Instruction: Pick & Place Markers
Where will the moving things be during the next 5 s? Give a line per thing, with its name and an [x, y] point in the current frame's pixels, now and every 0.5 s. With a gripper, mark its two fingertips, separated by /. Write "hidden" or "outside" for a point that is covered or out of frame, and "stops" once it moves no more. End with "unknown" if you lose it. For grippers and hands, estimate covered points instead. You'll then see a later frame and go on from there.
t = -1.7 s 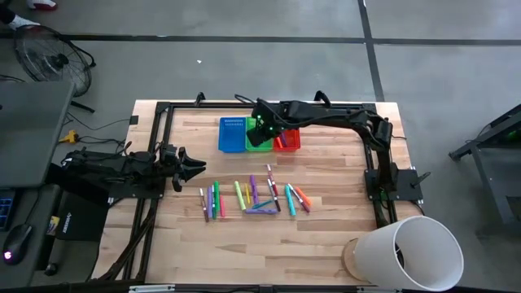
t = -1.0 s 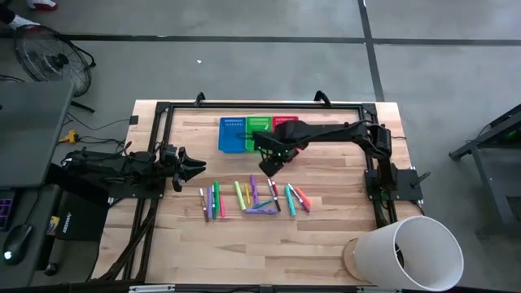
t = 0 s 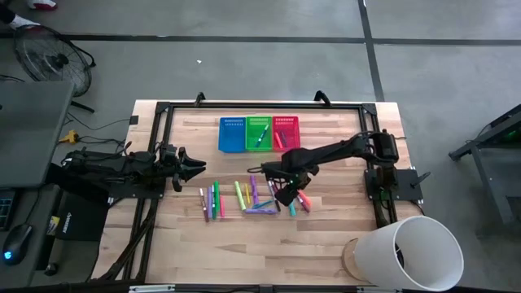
white marker with magenta cap: [299, 198] [299, 198] [299, 198] [300, 197] [300, 197] [297, 193] [286, 176] [271, 152] [260, 137] [258, 136] [256, 136]
robot's right gripper: [296, 194]/[300, 189] [295, 200]/[299, 195] [298, 198]/[302, 193] [299, 198]/[303, 194] [300, 197]/[301, 196] [298, 195]/[299, 195] [286, 181]/[287, 180] [263, 149]/[264, 148] [262, 126]/[262, 125] [261, 130]/[262, 129] [260, 131]/[263, 130]

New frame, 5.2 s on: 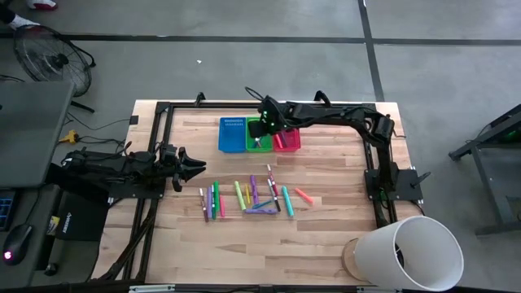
short orange marker: [304, 195] [304, 195] [304, 195] [304, 195] [304, 195] [304, 195] [304, 195] [304, 195] [304, 195] [295, 185] [286, 162]
robot's right gripper: [257, 131]/[262, 130] [264, 142]/[268, 140] [288, 160]/[292, 156] [301, 178]/[304, 174] [303, 194]/[307, 189] [301, 199]/[306, 192] [303, 199]/[306, 194] [305, 197]/[306, 195] [303, 196]/[304, 195] [293, 189]/[294, 188] [281, 162]/[282, 161]

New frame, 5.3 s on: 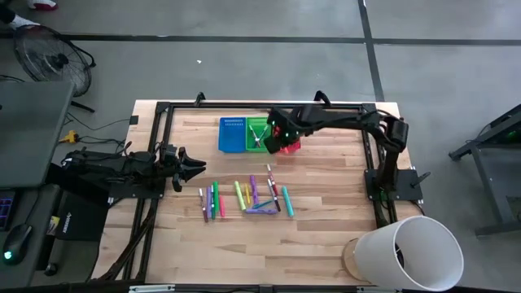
short orange marker: [285, 142] [286, 132] [289, 136] [292, 138] [292, 138] hidden hidden [292, 138] stops
robot's right gripper: [280, 144]/[281, 143] [283, 129]/[284, 128] [286, 136]/[288, 136] [282, 138]/[286, 136] [281, 138]/[285, 135] [288, 163]/[292, 159] [293, 186]/[297, 182] [296, 207]/[303, 202] [295, 213]/[302, 208] [286, 206]/[293, 201] [284, 208]/[291, 204]

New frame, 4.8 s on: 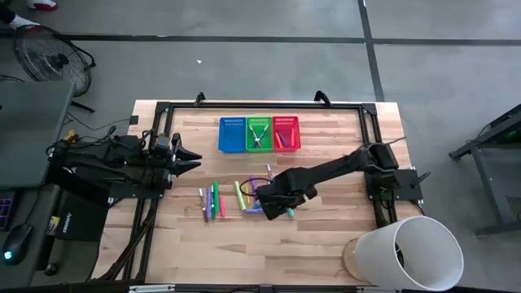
thick turquoise marker: [287, 201] [287, 201] [287, 201] [286, 201] [286, 201] [286, 201] [280, 186] [275, 170] [265, 154] [251, 145] [247, 150]
robot's left gripper: [202, 158]/[201, 164] [201, 163]/[200, 169] [201, 165]/[199, 171] [201, 166]/[200, 172] [201, 166]/[200, 172] [201, 166]/[200, 172] [201, 166]/[200, 172] [204, 163]/[203, 169] [219, 152]/[218, 158] [232, 147]/[232, 153] [250, 145]/[251, 151]
robot's right gripper: [285, 208]/[292, 204] [286, 209]/[293, 206] [284, 208]/[292, 205] [284, 208]/[292, 205] [284, 210]/[291, 207] [287, 211]/[290, 209] [292, 210]/[294, 209] [285, 189]/[288, 188] [262, 154]/[264, 152] [249, 150]/[249, 147] [248, 157]/[248, 154]

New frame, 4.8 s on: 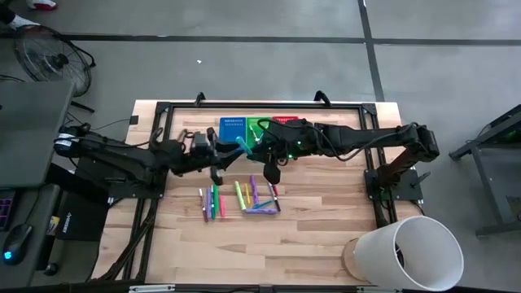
thick turquoise marker: [247, 150] [247, 151] [240, 142] [233, 134] [231, 133] [230, 133] [229, 135] stops
robot's left gripper: [243, 144]/[244, 150] [254, 146]/[255, 151] [254, 147]/[255, 149] [240, 127]/[242, 129] [234, 117]/[236, 117] [232, 124]/[235, 125] [231, 130]/[233, 130] [229, 127]/[236, 129] [230, 112]/[237, 117] [219, 125]/[224, 132] [206, 139]/[209, 148]
robot's right gripper: [247, 156]/[248, 153] [248, 158]/[248, 155] [249, 160]/[250, 154] [281, 128]/[289, 117] [288, 126]/[296, 116] [290, 126]/[298, 116] [292, 126]/[300, 115] [292, 126]/[300, 115] [290, 129]/[299, 119] [274, 147]/[282, 138] [253, 163]/[261, 157]

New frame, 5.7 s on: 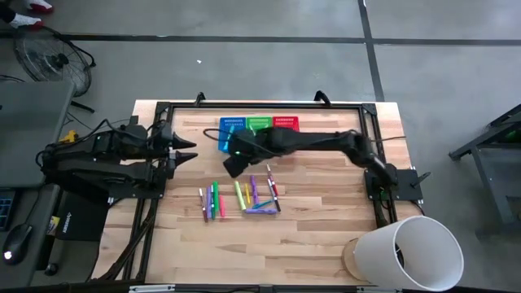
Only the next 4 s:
white marker with red cap: [273, 180] [273, 180] [273, 180] [276, 179] [276, 180] [276, 180] [277, 180] [273, 174] [267, 167]
robot's right gripper: [237, 160]/[244, 156] [266, 174]/[273, 170] [269, 177]/[276, 174] [270, 180]/[277, 177] [272, 178]/[277, 174] [274, 177]/[275, 176] [274, 178]/[274, 177] [272, 173]/[272, 173] [267, 167]/[268, 167]

